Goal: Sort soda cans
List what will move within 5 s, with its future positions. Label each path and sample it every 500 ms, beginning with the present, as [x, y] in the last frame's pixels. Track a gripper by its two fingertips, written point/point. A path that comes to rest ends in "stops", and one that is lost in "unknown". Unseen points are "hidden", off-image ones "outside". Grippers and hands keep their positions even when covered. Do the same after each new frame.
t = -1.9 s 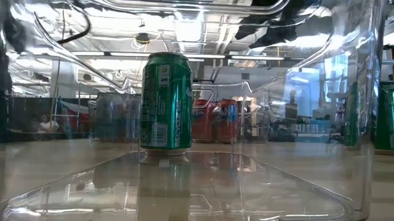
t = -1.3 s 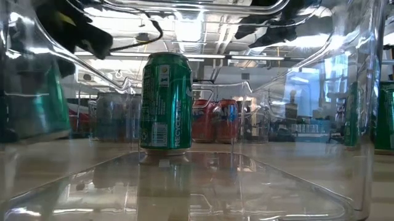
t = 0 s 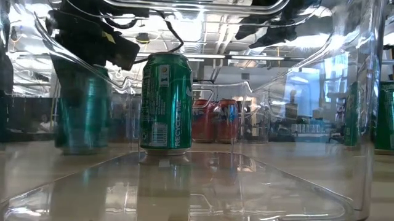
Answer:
green Sprite can: [83, 109] [87, 110] [88, 110] [88, 110] [92, 104] [125, 34] [172, 36] [220, 37] [222, 67] [216, 96] [215, 106]
clear plastic bin: [188, 110] [188, 110] [188, 110] [188, 110] [188, 110] [188, 110] [188, 110] [188, 110] [193, 109] [196, 108] [196, 108]
robot's left gripper: [77, 114]/[73, 101] [89, 112]/[86, 106] [96, 100]/[91, 97] [95, 91]/[98, 92] [99, 89]/[103, 88] [130, 32]/[134, 13] outside [219, 20]/[226, 3] [213, 71]/[219, 68] [208, 83]/[215, 82] [213, 59]/[219, 56]
robot's right gripper: [237, 33]/[251, 48] [237, 33]/[251, 48] [237, 33]/[251, 48] [237, 33]/[251, 48] [237, 33]/[251, 48] [238, 32]/[251, 47] [247, 21]/[264, 32] [278, 4]/[295, 18] stops

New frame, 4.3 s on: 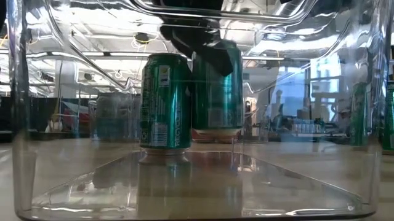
green Sprite can: [217, 90] [215, 106] stops
green Sprite can: [387, 117] [387, 117] [387, 117] [387, 117] [387, 117] [387, 117] [387, 117] [359, 79] [324, 32] [265, 39] [207, 47]
robot's left gripper: [210, 75]/[217, 72] [212, 70]/[220, 66] [218, 20]/[229, 7] outside [160, 5]/outside outside outside outside outside outside outside
robot's right gripper: [280, 2]/[297, 16] [280, 2]/[296, 16] [282, 5]/[295, 22] [321, 40]/[335, 52] [350, 59]/[371, 64] [362, 88]/[389, 91] [361, 101]/[387, 104] [350, 77]/[374, 85] [314, 30]/[330, 46] outside/[282, 7] outside/[227, 8]

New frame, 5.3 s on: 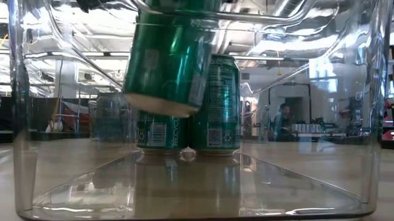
green Sprite can: [171, 52] [168, 86] [157, 90] [163, 93] [167, 96] stops
robot's right gripper: outside/[190, 22] [169, 33]/[181, 59] [155, 34]/[172, 63] [153, 33]/[173, 64] outside/[199, 18] outside outside outside outside outside outside

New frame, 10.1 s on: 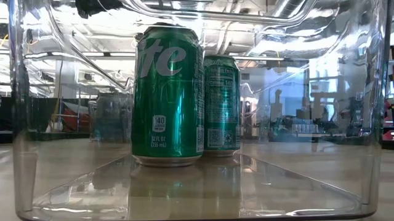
green Sprite can: [167, 96] [167, 96] [167, 96] [164, 96] [159, 96] stops
green Sprite can: hidden [387, 58] [354, 51] [276, 18] [240, 20] [236, 51] [231, 82] [229, 96] stops
robot's left gripper: [125, 5]/outside [125, 5]/outside [125, 4]/outside [125, 4]/outside [125, 5]/outside [125, 5]/outside [124, 6]/outside [124, 6]/outside [124, 8]/outside [125, 30]/[130, 18] [116, 55]/[125, 50]
robot's right gripper: outside outside outside/[357, 21] outside/[288, 4] outside/[266, 9] [240, 43]/[251, 67] [237, 37]/[248, 71] outside/[241, 15] [267, 1]/[280, 10] [248, 56]/[261, 55] [237, 88]/[249, 89]

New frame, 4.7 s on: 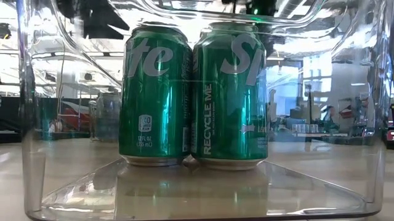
clear bin of silver-blue cans: [118, 117] [118, 117] [118, 117] [118, 117] [118, 117] [115, 117] [105, 117] [96, 116] [91, 116] stops
robot's left gripper: [123, 37]/[130, 28] [119, 63]/[128, 63] [154, 83]/[161, 87] [166, 104]/[170, 107] [170, 109]/[170, 110] [164, 114]/[164, 114] [133, 108]/[133, 108] [110, 109]/[109, 109] [101, 108]/[95, 107] [98, 86]/[88, 80] [74, 69]/[71, 64]
robot's right gripper: [248, 69]/[261, 67] [225, 89]/[234, 90] [222, 88]/[228, 89] [222, 95]/[229, 101] [216, 95]/[222, 102] [218, 86]/[224, 94] [221, 75]/[228, 83] [218, 72]/[225, 81] [216, 69]/[222, 79] [215, 68]/[222, 79] [219, 70]/[225, 81]

